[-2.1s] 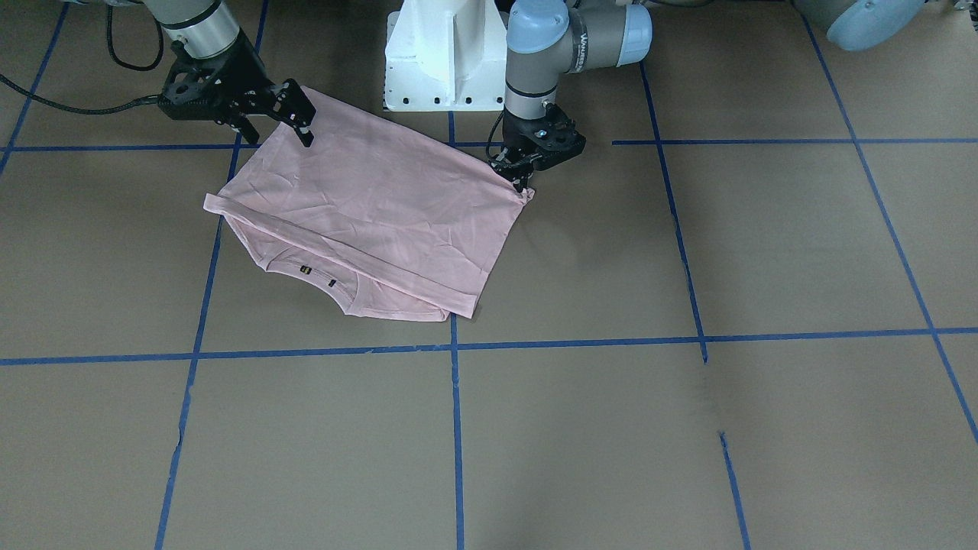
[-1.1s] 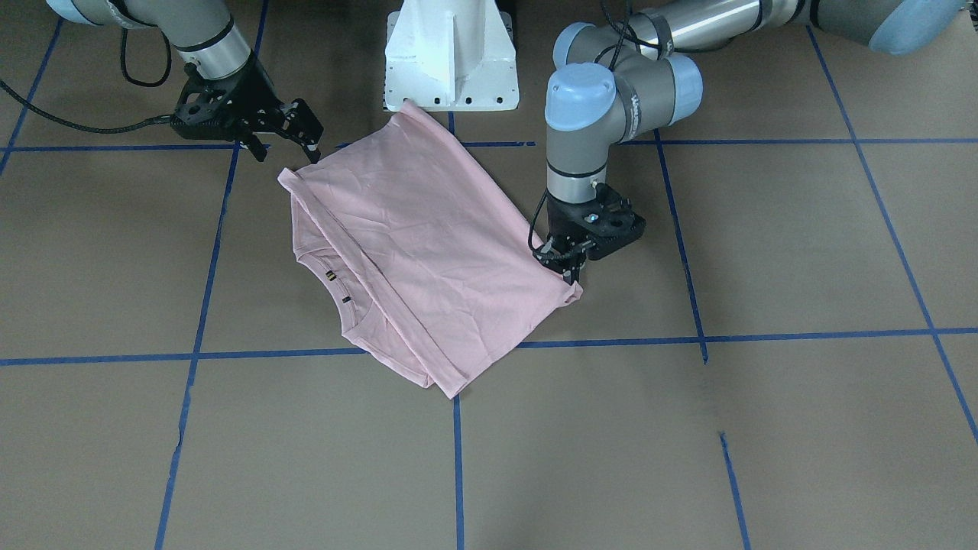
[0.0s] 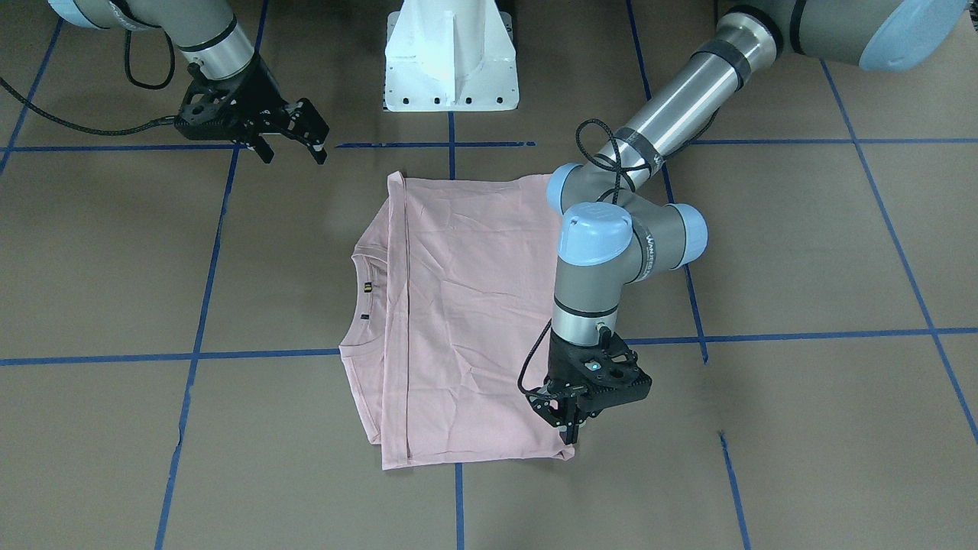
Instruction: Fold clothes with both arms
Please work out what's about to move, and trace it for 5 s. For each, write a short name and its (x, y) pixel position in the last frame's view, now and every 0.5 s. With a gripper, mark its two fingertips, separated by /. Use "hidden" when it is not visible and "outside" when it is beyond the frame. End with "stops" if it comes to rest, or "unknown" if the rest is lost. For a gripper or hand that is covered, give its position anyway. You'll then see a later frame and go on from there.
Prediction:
robot's left gripper: (568, 439)/(565, 440) (590, 433)/(554, 439) (621, 312)/(572, 325) (576, 196)/(541, 218) (560, 169)/(528, 192) (564, 167)/(533, 191) (560, 172)/(539, 188) (551, 182)/(549, 184) (547, 165)/(546, 165) stops
robot's right gripper: (322, 161)/(273, 161) (331, 162)/(281, 163) (335, 162)/(285, 163) (334, 163)/(284, 164) (334, 163)/(284, 164) (335, 163)/(285, 164) (334, 163)/(284, 165) (333, 164)/(284, 165) (337, 164)/(288, 164) (378, 174)/(337, 161) (419, 183)/(380, 164)

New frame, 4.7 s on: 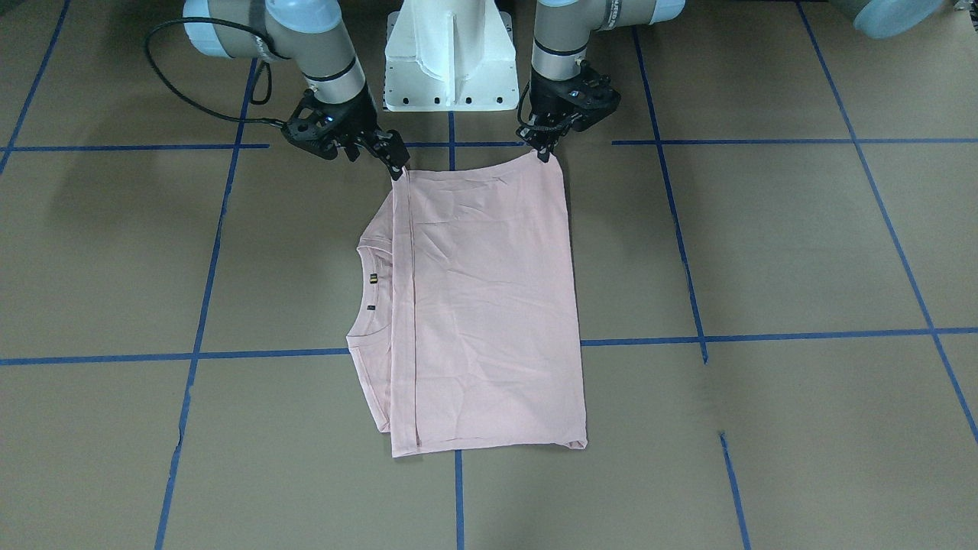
pink T-shirt: (472, 307) (472, 307) (472, 307) (472, 307) (472, 307) (472, 307) (473, 305) (474, 303) (473, 263) (473, 256) (473, 265)
robot's left gripper: (545, 160)/(544, 161) (543, 159)/(542, 160) (543, 159)/(542, 160) (543, 159)/(542, 160) (544, 160)/(543, 160) (544, 160)/(543, 160) (545, 160)/(543, 161) (543, 158)/(542, 159) (536, 121)/(535, 122) (531, 98)/(529, 98) (546, 135)/(545, 136)
robot's right gripper: (396, 177)/(357, 160) (427, 189)/(389, 170) (427, 198)/(389, 178) (424, 203)/(386, 182) (422, 203)/(387, 184) (415, 202)/(394, 190) (407, 196)/(405, 194) (404, 189)/(402, 188) (401, 154)/(399, 154) (407, 136)/(405, 136) (400, 171)/(398, 170)

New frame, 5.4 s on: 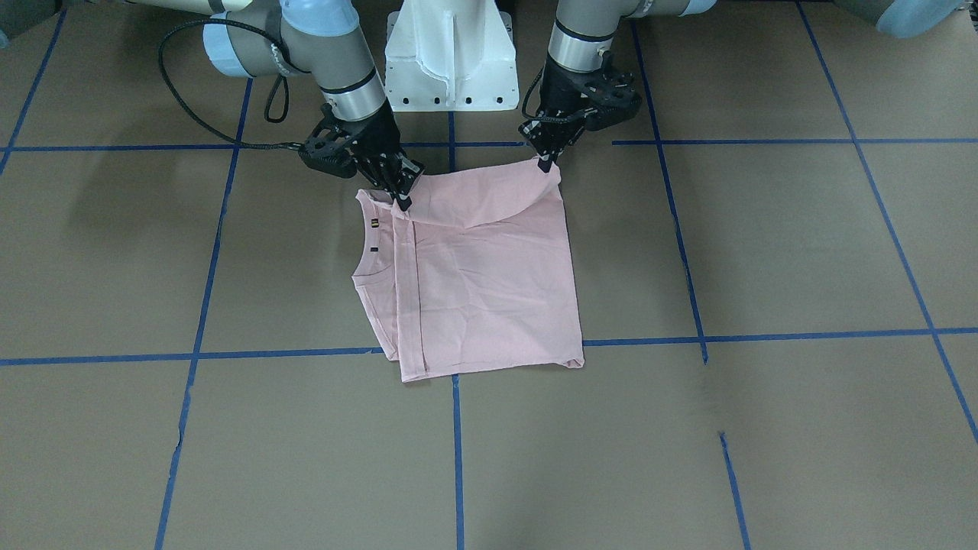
pink T-shirt: (474, 272) (471, 293) (469, 315) (468, 325) stops
robot's left gripper: (546, 171)/(545, 171) (558, 237)/(556, 237) (596, 342)/(579, 354) (622, 342)/(583, 368) (659, 345)/(617, 368) (687, 344)/(644, 366) (697, 342)/(654, 363) (700, 336)/(657, 357) (703, 331)/(661, 352) (779, 340)/(730, 355) (976, 338)/(912, 340)
robot's right gripper: (407, 209)/(404, 208) (412, 281)/(409, 280) (412, 391)/(400, 383) (382, 441)/(342, 405) (413, 393)/(357, 374) (482, 328)/(422, 331) (481, 336)/(425, 343) (456, 359)/(400, 369) (401, 416)/(335, 429) (205, 460)/(118, 482) outside

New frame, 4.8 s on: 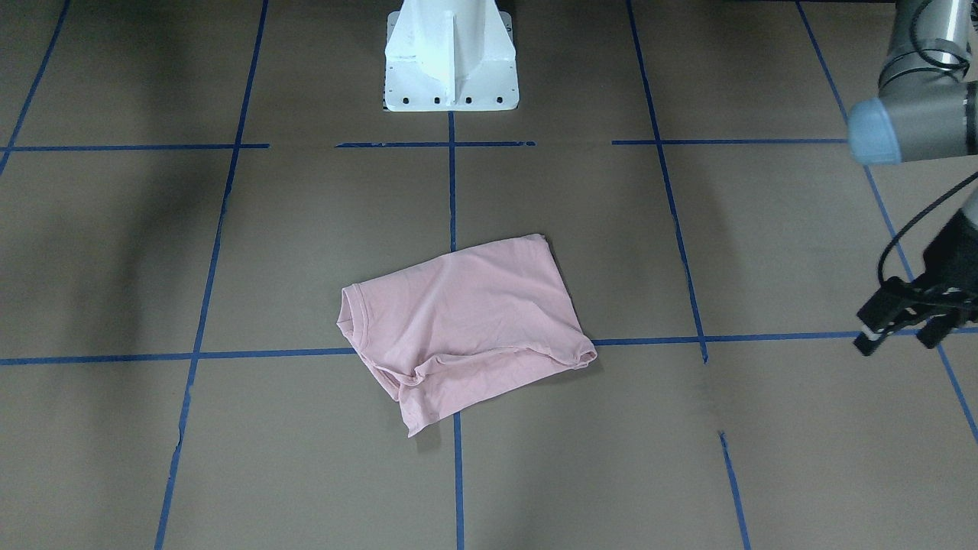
robot's left gripper: (914, 345)/(855, 351) outside outside outside outside outside outside outside outside outside outside

